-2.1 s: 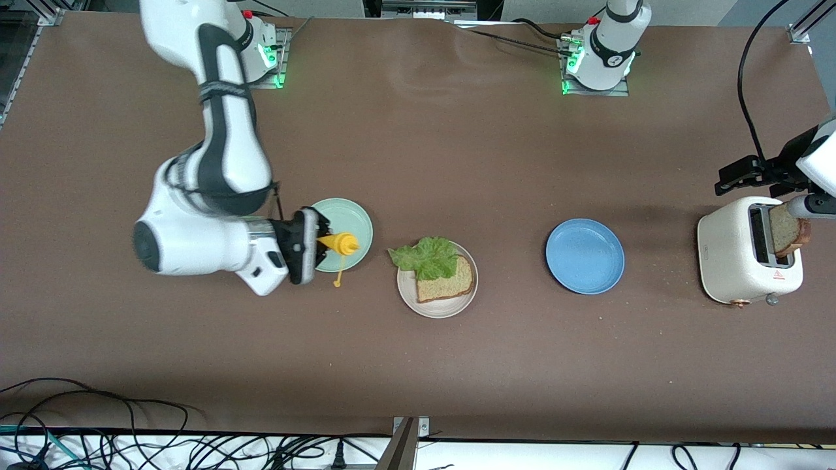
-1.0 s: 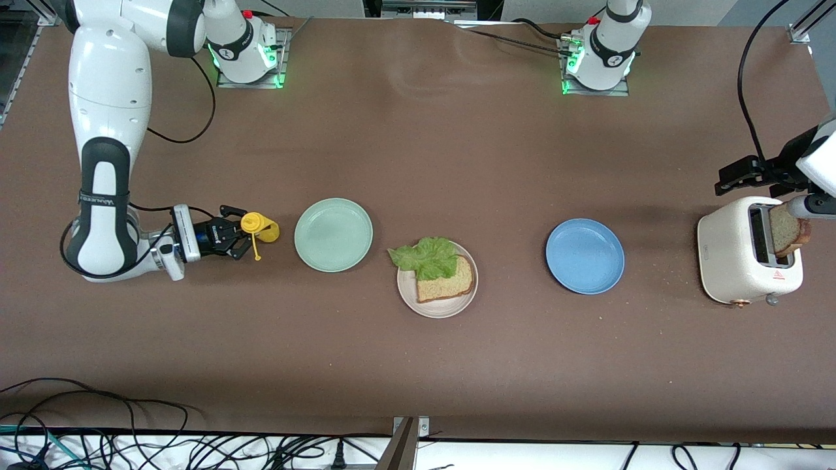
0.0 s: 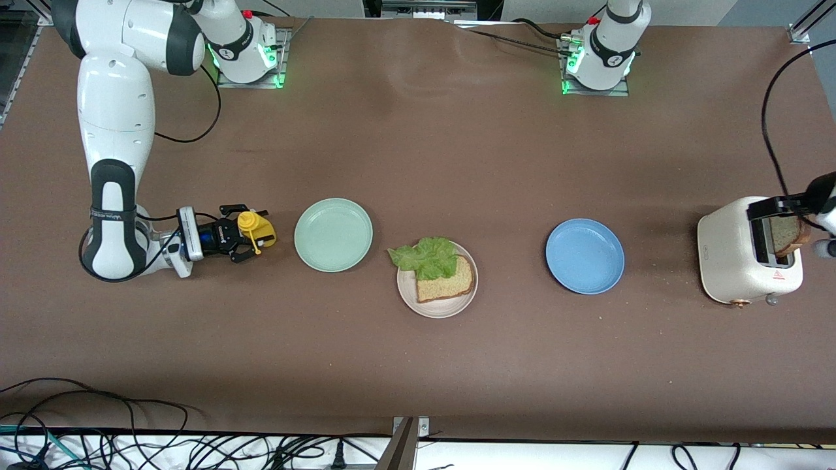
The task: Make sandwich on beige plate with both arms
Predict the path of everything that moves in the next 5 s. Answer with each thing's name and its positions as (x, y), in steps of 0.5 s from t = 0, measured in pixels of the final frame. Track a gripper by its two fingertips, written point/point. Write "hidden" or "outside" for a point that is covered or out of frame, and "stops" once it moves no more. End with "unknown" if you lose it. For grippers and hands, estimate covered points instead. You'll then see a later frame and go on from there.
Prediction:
bread slice: (784, 230) (784, 230) (784, 230) (784, 230) (786, 230) (739, 234) (691, 237) (643, 241) (585, 247) (528, 259) (471, 270)
robot's left gripper: (752, 214)/(801, 209) (782, 212)/(829, 208) (788, 215)/(834, 214) (779, 218)/(819, 216) (794, 216)/(802, 216) (810, 216)/(814, 216) (816, 207)/(820, 207) (712, 219)/(714, 219) (606, 234)/(607, 235) (521, 261)/(522, 262) (475, 262)/(476, 263)
robot's right gripper: (273, 235)/(267, 213) (240, 242)/(233, 208) (213, 231)/(201, 196) (192, 231)/(182, 199) (162, 214)/(174, 183) (134, 204)/(165, 178) stops

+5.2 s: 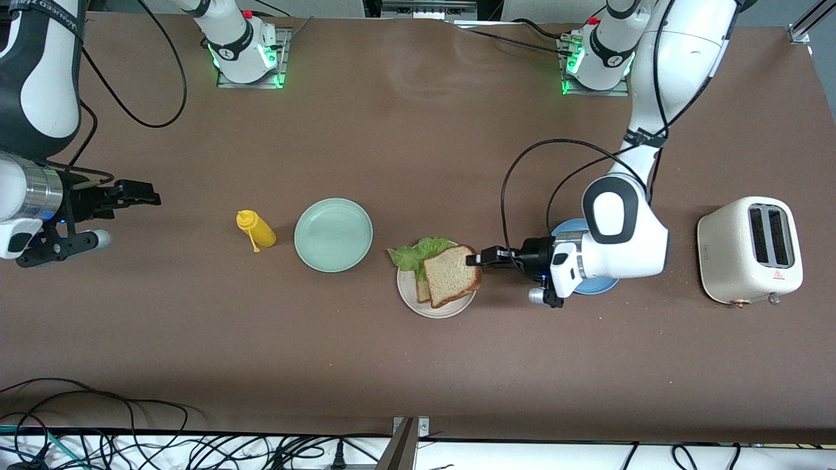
bread slice: (452, 274) (436, 264) (436, 260) (443, 266) stops
robot's left gripper: (466, 260)/(468, 261) (450, 249)/(451, 250) (448, 246)/(450, 246) (451, 255)/(466, 259) (457, 260)/(476, 265) (483, 266)/(506, 273) (554, 268)/(588, 270) (637, 252)/(680, 255) (681, 243)/(728, 244) (709, 214)/(759, 213) (710, 205)/(757, 202)
robot's right gripper: (117, 211)/(158, 196) (91, 206)/(139, 201) (85, 181)/(134, 177) (95, 180)/(142, 176) (96, 171)/(143, 167) (96, 170)/(143, 167) (95, 169)/(143, 168) (78, 177)/(128, 178) (79, 175)/(126, 186) (84, 169)/(130, 179) (58, 144)/(107, 154)

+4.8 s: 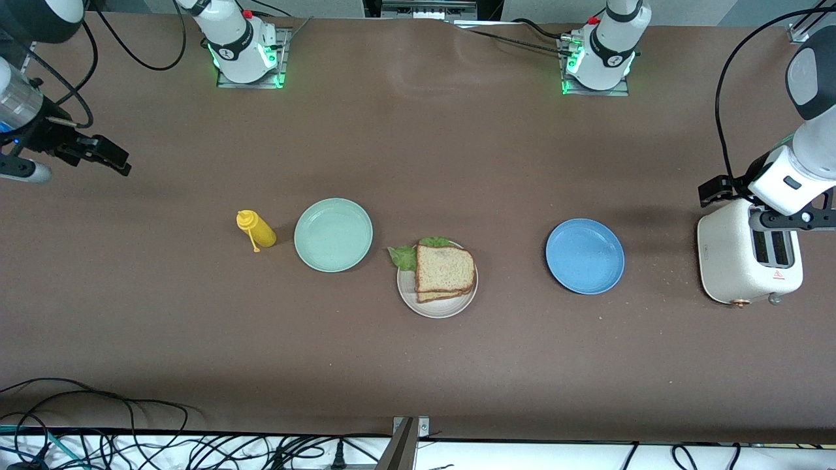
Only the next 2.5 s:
robot's left gripper: (704, 202)/(753, 201) (719, 200)/(768, 198) (722, 179)/(778, 180) (723, 168)/(781, 170) stops
robot's right gripper: (78, 162)/(125, 171) (51, 140)/(101, 150) stops

